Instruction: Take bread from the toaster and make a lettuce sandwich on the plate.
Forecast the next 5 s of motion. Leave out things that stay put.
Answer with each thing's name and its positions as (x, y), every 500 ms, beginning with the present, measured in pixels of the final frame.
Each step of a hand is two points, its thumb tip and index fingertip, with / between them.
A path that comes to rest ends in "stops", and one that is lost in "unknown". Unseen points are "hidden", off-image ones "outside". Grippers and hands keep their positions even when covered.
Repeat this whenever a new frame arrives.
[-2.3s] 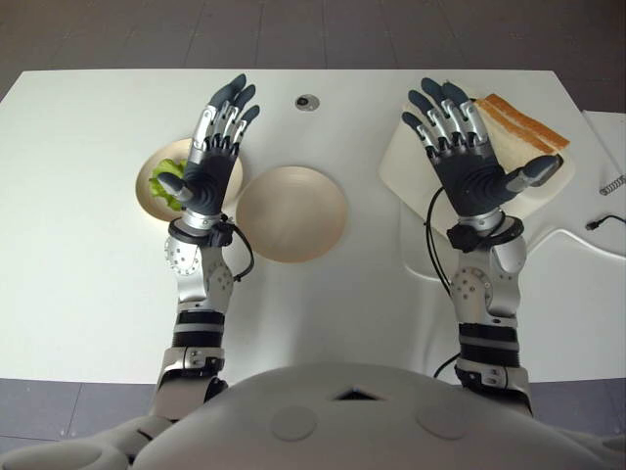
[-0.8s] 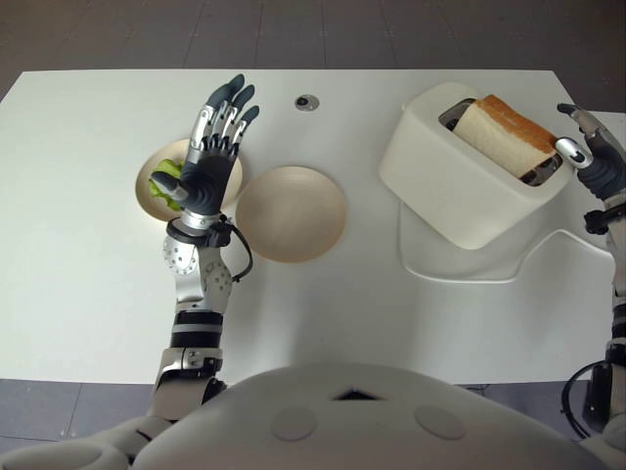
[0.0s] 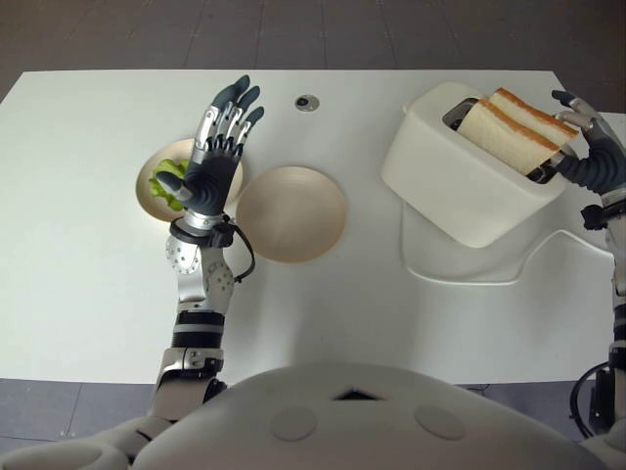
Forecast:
white bread slice: (525, 125) (468, 106) (399, 112) (309, 200) (304, 208) (303, 211) (304, 212) (305, 215) (307, 220) stops
green lettuce leaf: (187, 177) (187, 177) (187, 177) (187, 176) (186, 172) (214, 175) (261, 183) (300, 193) (307, 206) stops
beige round plate: (291, 213) (291, 213) (291, 213) (293, 214) (300, 214) (303, 214) (303, 214) (304, 215) (308, 218) stops
left robot hand: (158, 175)/(234, 87) (180, 166)/(191, 103) (200, 165)/(162, 123) (212, 191)/(187, 153) (209, 189)/(197, 146) (232, 195)/(232, 147) (274, 206)/(282, 153) (309, 219)/(326, 163) (319, 237)/(338, 182) (314, 238)/(334, 180) (285, 232)/(329, 149)
right robot hand: (547, 163)/(557, 116) (500, 130)/(521, 87) (436, 121)/(460, 85) (331, 191)/(333, 164) (342, 197)/(325, 150) (360, 191)/(337, 131) (382, 178)/(362, 109) (400, 166)/(381, 91) (402, 166)/(379, 93) (415, 168)/(395, 95) (483, 173)/(483, 94)

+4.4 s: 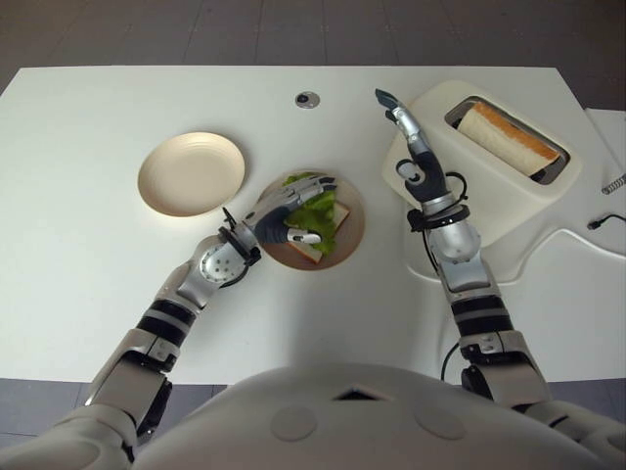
white bread slice: (306, 224) (306, 224) (306, 224) (306, 224) (306, 224) (306, 224) (306, 225) (308, 222) (310, 215) (310, 215) (309, 207)
white bread slice: (506, 140) (506, 140) (487, 139) (456, 138) (424, 137) (321, 193) (307, 205) (309, 204) (312, 200) (311, 200) (309, 192)
green lettuce leaf: (309, 211) (308, 211) (308, 211) (308, 211) (308, 211) (308, 212) (308, 214) (311, 212) (316, 208) (316, 208) (315, 199)
beige round plate: (309, 220) (309, 220) (309, 220) (309, 220) (309, 220) (309, 220) (309, 221) (309, 218) (310, 212) (310, 212) (308, 204)
left robot hand: (320, 239)/(335, 186) (290, 233)/(330, 155) (260, 222)/(310, 127) (230, 206)/(278, 100) (200, 191)/(246, 72) (217, 211)/(272, 103) (271, 249)/(323, 177) (295, 259)/(333, 205) (298, 257)/(329, 207) (290, 266)/(321, 213) (305, 322)/(314, 308)
right robot hand: (401, 167)/(378, 95) (469, 172)/(466, 94) (490, 165)/(497, 95) (478, 150)/(489, 97) (466, 134)/(482, 99) (349, 185)/(363, 169) (331, 203)/(344, 186) (358, 201)/(358, 169) (405, 189)/(385, 138) (360, 219)/(336, 194) (343, 329)/(325, 316)

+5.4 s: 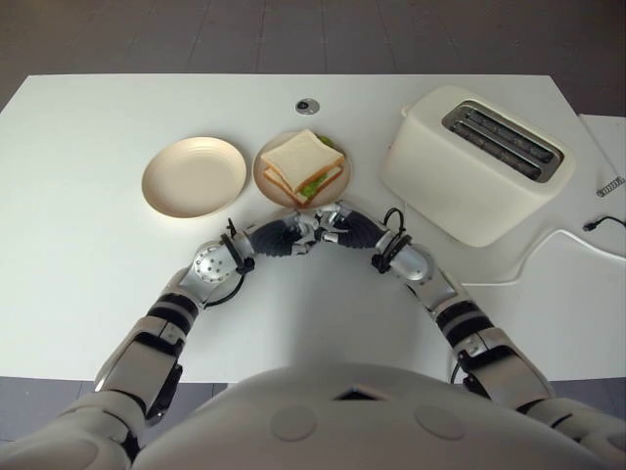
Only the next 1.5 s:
left robot hand: (306, 249)/(318, 233) (191, 200)/(255, 122) (73, 190)/(174, 77) (75, 186)/(176, 78)
right robot hand: (324, 237)/(317, 215) (465, 182)/(415, 128) (619, 173)/(505, 77) (609, 179)/(487, 89)

